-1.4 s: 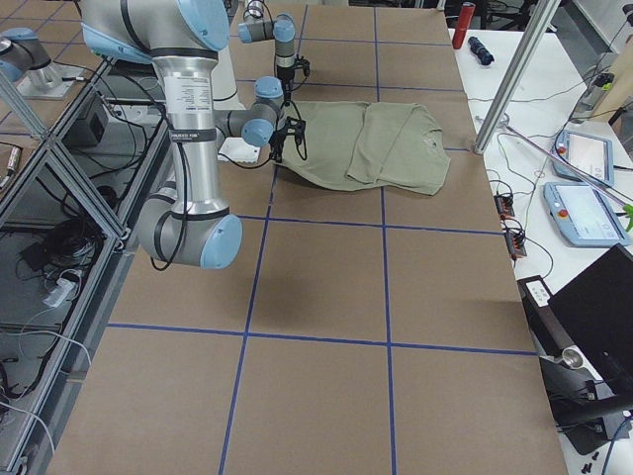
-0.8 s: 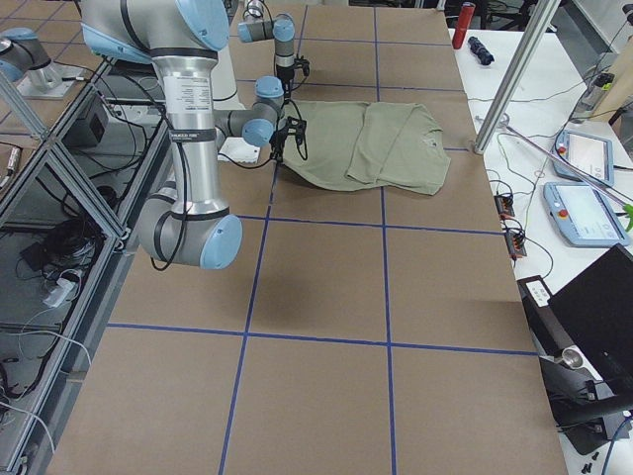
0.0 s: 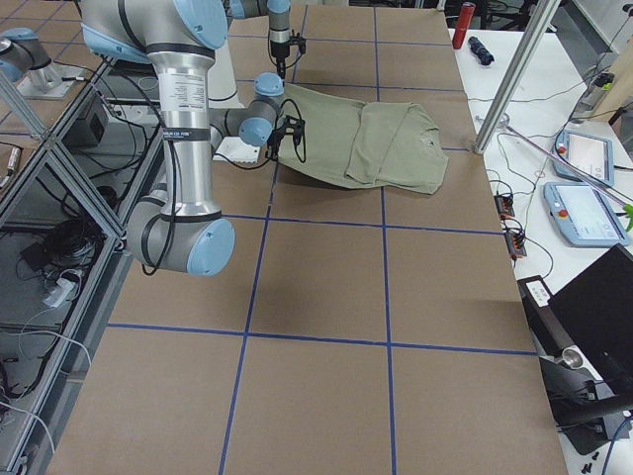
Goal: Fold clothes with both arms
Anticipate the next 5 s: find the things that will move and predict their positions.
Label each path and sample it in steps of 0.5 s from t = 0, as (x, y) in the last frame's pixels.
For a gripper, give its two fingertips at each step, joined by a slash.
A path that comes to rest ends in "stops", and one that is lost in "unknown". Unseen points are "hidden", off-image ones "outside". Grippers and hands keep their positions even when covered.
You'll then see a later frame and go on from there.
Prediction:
olive green shirt: (358, 142) (352, 142) (346, 143) (340, 143) (347, 143) (354, 143) (358, 144) (360, 144) stops
robot's left gripper: (281, 87)/(281, 87) (261, 78)/(261, 78) (254, 73)/(254, 73) (274, 70)/(274, 71) (303, 69)/(303, 69) (319, 64)/(319, 65) (339, 66)/(339, 66) (356, 73)/(356, 74) (366, 85)/(367, 85) (372, 91)/(372, 91) (379, 88)/(380, 88)
robot's right gripper: (275, 159)/(275, 160) (253, 153)/(252, 154) (244, 145)/(244, 146) (274, 141)/(274, 142) (312, 141)/(312, 142) (346, 139)/(346, 140) (365, 142)/(365, 143) (382, 148)/(381, 149) (396, 161)/(396, 161) stops

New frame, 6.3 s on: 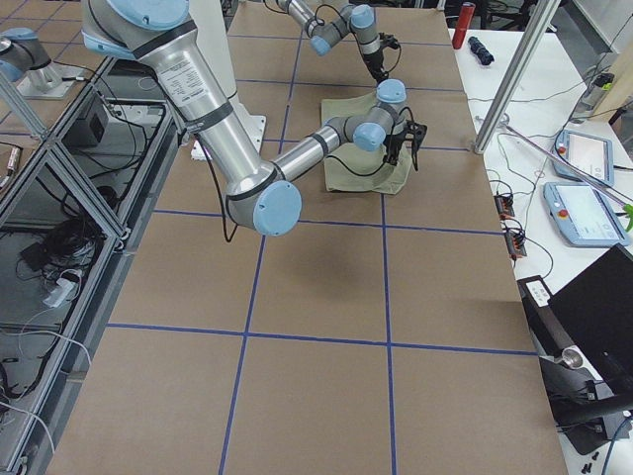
olive green shirt: (365, 146) (365, 146) (365, 146) (365, 146) (365, 146) (365, 146) (365, 146) (363, 148) (357, 153) (335, 164) (314, 174)
robot's left gripper: (382, 89)/(382, 90) (379, 86)/(386, 91) (377, 81)/(386, 88) stops
robot's right gripper: (394, 163)/(394, 164) (397, 157)/(392, 168) (392, 150)/(384, 170) (355, 162)/(348, 182) (336, 174)/(329, 193) (331, 178)/(325, 195) (332, 183)/(328, 193) (330, 189)/(329, 190) (317, 189)/(316, 190) (282, 196)/(282, 197) (242, 192)/(242, 192)

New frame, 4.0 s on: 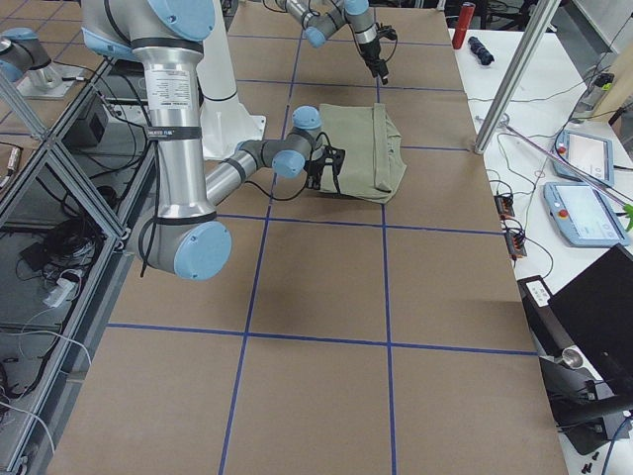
olive green shirt: (358, 152) (335, 164) (314, 174) (309, 176) (304, 177) stops
robot's left gripper: (375, 78)/(385, 85) (375, 78)/(385, 85) (376, 78)/(385, 85) (375, 78)/(385, 85) (367, 79)/(375, 85) (329, 103)/(337, 109) (309, 114)/(317, 122) (310, 117)/(319, 126) (308, 120)/(317, 129) (309, 122)/(315, 128) (311, 125)/(313, 127)
robot's right gripper: (317, 189)/(317, 189) (283, 196)/(283, 197) (243, 192)/(243, 193) (227, 184)/(225, 190) (251, 166)/(245, 184) (289, 149)/(282, 171) (302, 146)/(294, 169) stops

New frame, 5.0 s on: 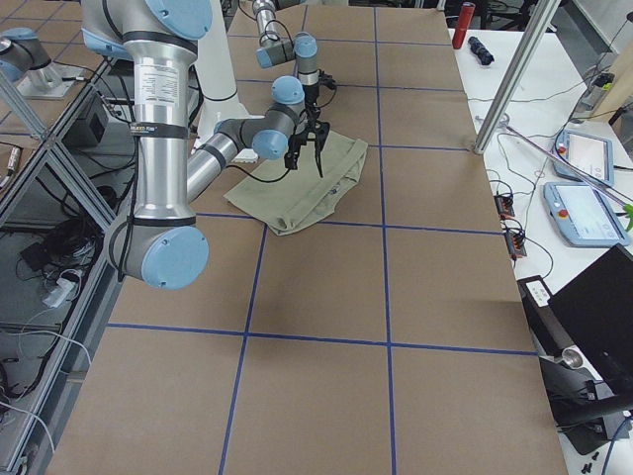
olive green shirt: (300, 178) (304, 175) (310, 172) (323, 164) (336, 157) (347, 154) (357, 151) (364, 150) stops
robot's left gripper: (311, 125)/(313, 127) (316, 124)/(316, 124) (335, 116)/(335, 116) (356, 109)/(357, 109) (377, 108)/(377, 108) (399, 111)/(399, 112) (417, 119)/(417, 119) (423, 122)/(423, 122) (420, 113)/(427, 119) (405, 96)/(410, 105) (383, 78)/(386, 86)
robot's right gripper: (303, 146)/(295, 168) (305, 144)/(296, 166) (306, 140)/(298, 163) (307, 136)/(299, 159) (308, 136)/(300, 159) (308, 136)/(300, 159) (309, 136)/(301, 159) (309, 136)/(301, 159) (309, 137)/(302, 160) (314, 143)/(307, 165) (321, 145)/(317, 165)

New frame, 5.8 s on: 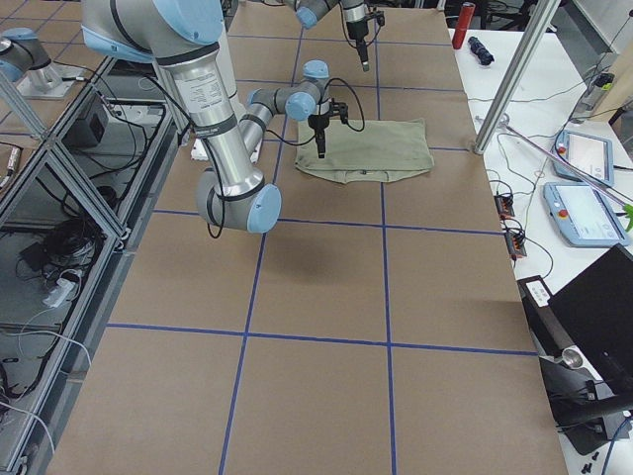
robot's left gripper: (364, 65)/(366, 72) (362, 67)/(364, 74) (359, 70)/(361, 77) (359, 70)/(361, 77) (358, 70)/(360, 78) stops
robot's right gripper: (319, 143)/(321, 158) (316, 145)/(320, 158) (313, 151)/(318, 163) (308, 152)/(314, 164) (306, 155)/(312, 166) (308, 159)/(314, 170) (311, 169)/(316, 180) (313, 160)/(320, 173) (324, 144)/(331, 157) (324, 147)/(330, 159) (320, 153)/(324, 161)

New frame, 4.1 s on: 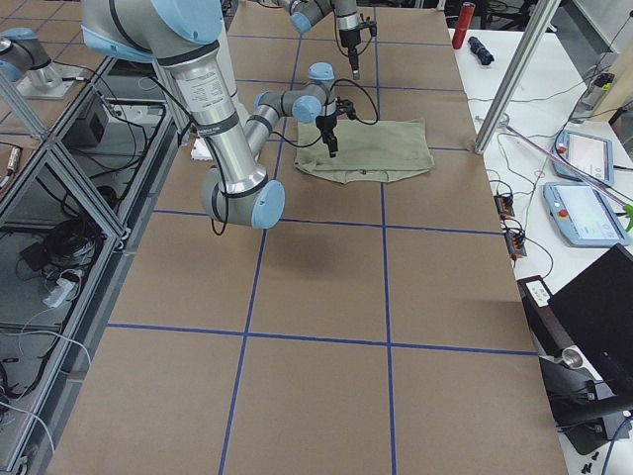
robot's right gripper: (326, 144)/(333, 157) (323, 148)/(329, 159) (319, 155)/(323, 162) (320, 156)/(323, 162) (322, 156)/(324, 161) (320, 158)/(322, 162) (321, 160)/(321, 160) (319, 167)/(319, 167) (316, 180)/(316, 181) (319, 177)/(321, 182) (335, 161)/(341, 176)

